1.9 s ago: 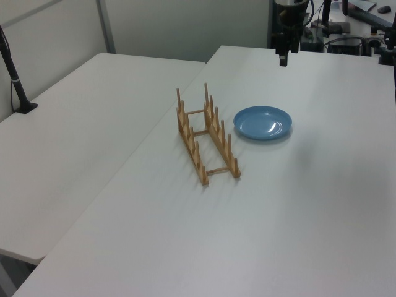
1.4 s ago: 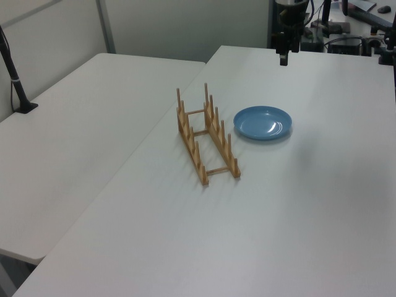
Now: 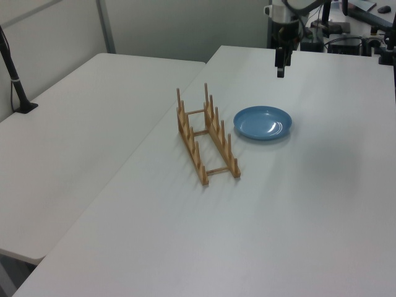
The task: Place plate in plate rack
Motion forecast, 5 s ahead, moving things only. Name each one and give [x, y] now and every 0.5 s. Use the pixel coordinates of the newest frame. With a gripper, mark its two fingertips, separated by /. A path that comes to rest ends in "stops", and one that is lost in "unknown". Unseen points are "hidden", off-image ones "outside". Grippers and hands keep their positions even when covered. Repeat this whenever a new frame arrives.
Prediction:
gripper: [287, 67]/[281, 77] [286, 72]/[280, 83] [284, 79]/[279, 90] [276, 93]/[271, 103] [271, 101]/[267, 110] [265, 104]/[262, 110] [265, 105]/[262, 110] [265, 106]/[263, 111] [265, 109]/[263, 111] [263, 108]/[263, 109] [261, 104]/[261, 104]

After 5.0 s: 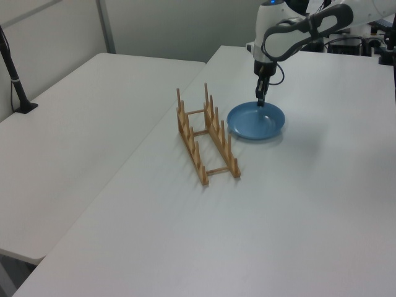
blue plate: [256, 121] [251, 98] [237, 68] [226, 43] [217, 44] [207, 53] [200, 65] [196, 77] [195, 82] [196, 91] [198, 100]
gripper: [262, 105]/[261, 106] [259, 79]/[258, 80] [247, 49]/[246, 49] [236, 19]/[236, 20] [226, 15]/[226, 16] [216, 22]/[216, 23] [206, 31]/[206, 33] [201, 45]/[200, 46] [199, 50]/[199, 51] [198, 56]/[198, 58] [200, 52]/[197, 73]

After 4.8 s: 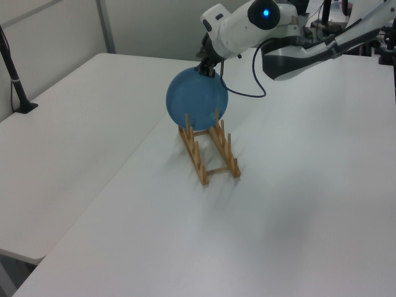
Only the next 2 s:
gripper: [199, 57]/[197, 69] [201, 50]/[194, 77] [211, 74]/[194, 91] [258, 78]/[244, 92] [290, 50]/[281, 63]

